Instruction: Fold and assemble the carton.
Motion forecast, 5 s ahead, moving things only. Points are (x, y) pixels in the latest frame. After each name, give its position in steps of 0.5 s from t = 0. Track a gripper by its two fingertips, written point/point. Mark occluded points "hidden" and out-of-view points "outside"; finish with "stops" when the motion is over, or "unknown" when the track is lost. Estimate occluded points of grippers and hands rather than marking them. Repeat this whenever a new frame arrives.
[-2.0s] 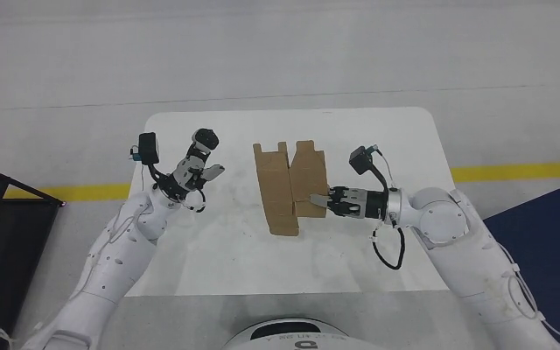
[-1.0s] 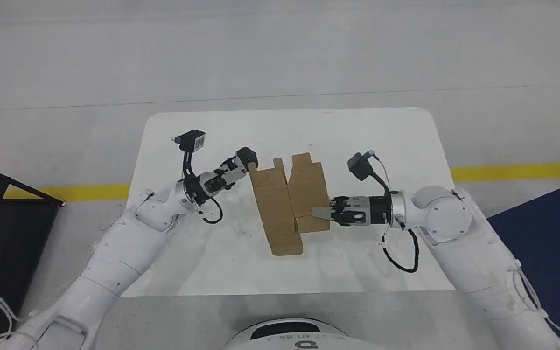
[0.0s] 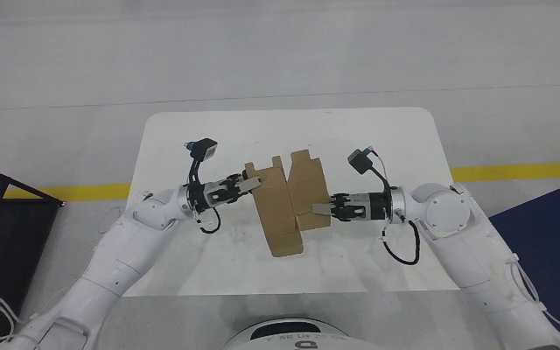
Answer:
brown cardboard carton: (290, 201) (275, 162) (273, 153) (278, 164) (283, 175) (286, 173) (285, 175) (286, 176) (283, 172) (282, 179) (281, 186)
robot's left gripper: (263, 178)/(262, 180) (239, 148)/(239, 149) (246, 132)/(246, 132) (248, 135)/(248, 135) (231, 134)/(213, 135) (218, 106)/(232, 132) (248, 103)/(277, 140) (258, 106)/(290, 153) (257, 123)/(287, 169) (229, 116)/(261, 158) (231, 152)/(226, 166)
robot's right gripper: (310, 208)/(310, 207) (318, 206)/(315, 192) (304, 201)/(308, 182) (296, 187)/(297, 184) (303, 203)/(304, 203) (304, 204)/(304, 204) (305, 207)/(305, 207) (307, 201)/(307, 201) (309, 193)/(310, 193) (310, 195)/(311, 195) (318, 211)/(318, 211)

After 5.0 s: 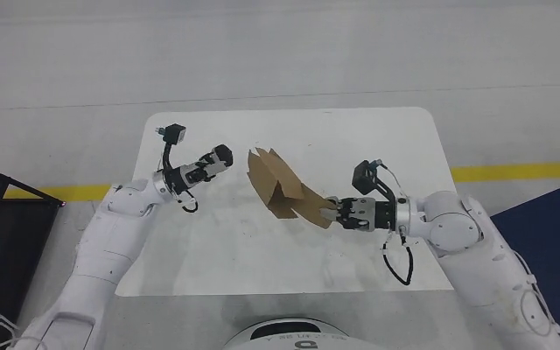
brown cardboard carton: (281, 186) (280, 190) (277, 193) (278, 185) (279, 177) (263, 165) (270, 167) (274, 171) (276, 173) (279, 177) (282, 180)
robot's left gripper: (231, 152)/(226, 166) (249, 168)/(233, 166) (254, 166)/(245, 167) (257, 163)/(248, 162) (251, 162)/(248, 162) (244, 155)/(244, 155) (249, 157)/(249, 157) (254, 160)/(254, 160) (256, 162)/(256, 163) (260, 167)/(259, 167) (262, 169)/(261, 169)
robot's right gripper: (318, 211)/(318, 211) (318, 214)/(318, 214) (317, 218)/(317, 218) (320, 215)/(320, 214) (323, 199)/(324, 198) (342, 197)/(339, 177) (311, 204)/(311, 186) (307, 192)/(306, 181) (303, 189)/(303, 181) (308, 183)/(304, 179) (303, 182)/(298, 180)

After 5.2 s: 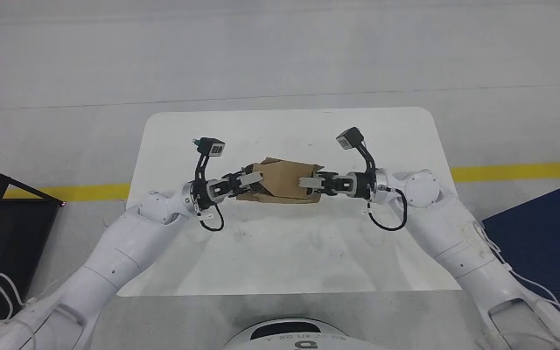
brown cardboard carton: (283, 181) (292, 184) (301, 188) (302, 196) (309, 182) (312, 172) (311, 172) (311, 172) (311, 171) (313, 171) (316, 173)
robot's left gripper: (264, 174)/(264, 174) (265, 175)/(264, 175) (253, 163)/(233, 169) (228, 152)/(204, 160) (230, 156)/(207, 168) (238, 160)/(224, 186) (255, 160)/(251, 188) (264, 155)/(261, 182) (269, 149)/(268, 175) (271, 143)/(277, 168) (276, 144)/(285, 171)
robot's right gripper: (301, 182)/(297, 180) (300, 183)/(300, 183) (305, 184)/(305, 184) (317, 185)/(316, 185) (335, 148)/(334, 148) (320, 154)/(319, 154) (320, 153)/(320, 153) (322, 151)/(321, 152) (322, 151)/(322, 151) (322, 155)/(321, 155) (322, 160)/(321, 161)

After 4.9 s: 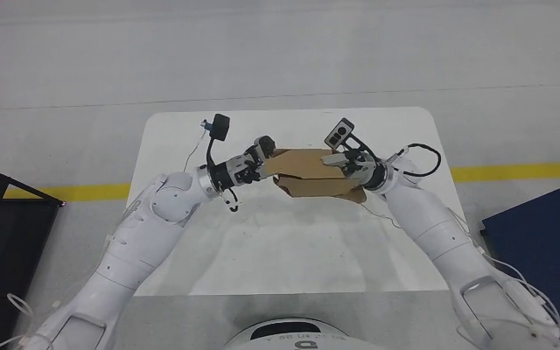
brown cardboard carton: (315, 172) (318, 175) (318, 175) (318, 174) (318, 174) (320, 174) (320, 173) (322, 175) (325, 171) (326, 165) (323, 162)
robot's left gripper: (274, 143)/(283, 169) (281, 145)/(294, 174) (284, 146)/(301, 176) (260, 141)/(266, 163) (251, 152)/(252, 173) (272, 151)/(280, 174) (276, 148)/(288, 170) (281, 147)/(296, 170) (264, 134)/(275, 153) (241, 132)/(249, 158) (265, 126)/(276, 156)
robot's right gripper: (322, 160)/(322, 160) (323, 159)/(322, 159) (322, 158)/(322, 159) (327, 156)/(327, 156) (329, 155)/(328, 156) (329, 156)/(329, 157) (328, 158)/(327, 159) (328, 159)/(327, 160) (339, 149)/(339, 150) (334, 141)/(333, 141) (328, 140)/(327, 140)

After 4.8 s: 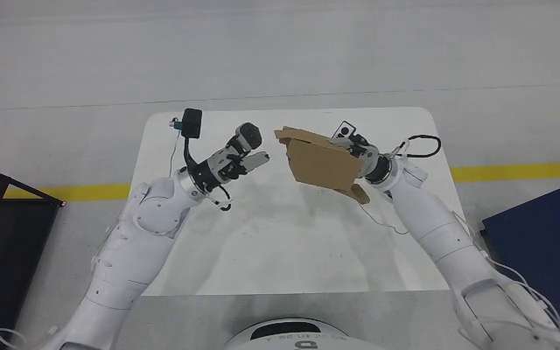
robot's left gripper: (257, 129)/(268, 159) (271, 126)/(287, 156) (275, 126)/(292, 156) (266, 117)/(284, 142) (276, 117)/(294, 153) (286, 119)/(310, 157) (265, 113)/(288, 148) (248, 118)/(272, 143) (252, 113)/(278, 136) (260, 108)/(288, 136) (270, 117)/(298, 152)

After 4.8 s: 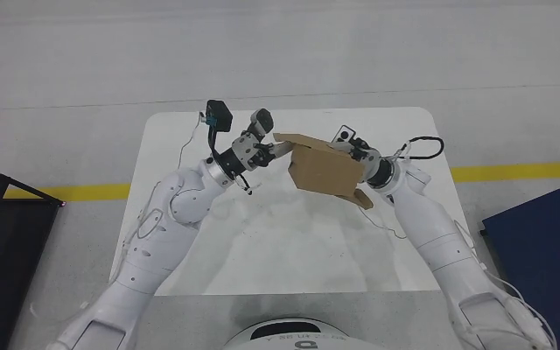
robot's left gripper: (269, 114)/(297, 147) (267, 117)/(295, 151) (240, 112)/(268, 145) (252, 148)/(251, 133) (244, 155)/(215, 120) (257, 157)/(212, 94) (282, 170)/(252, 104) (290, 168)/(265, 103) (293, 167)/(274, 111) (274, 158)/(249, 103) (288, 166)/(270, 111)
robot's right gripper: (328, 144)/(328, 144) (326, 144)/(326, 145) (333, 139)/(332, 139) (325, 143)/(324, 143) (321, 146)/(321, 146) (340, 148)/(340, 149) (328, 149)/(327, 149) (322, 153)/(322, 154) stops

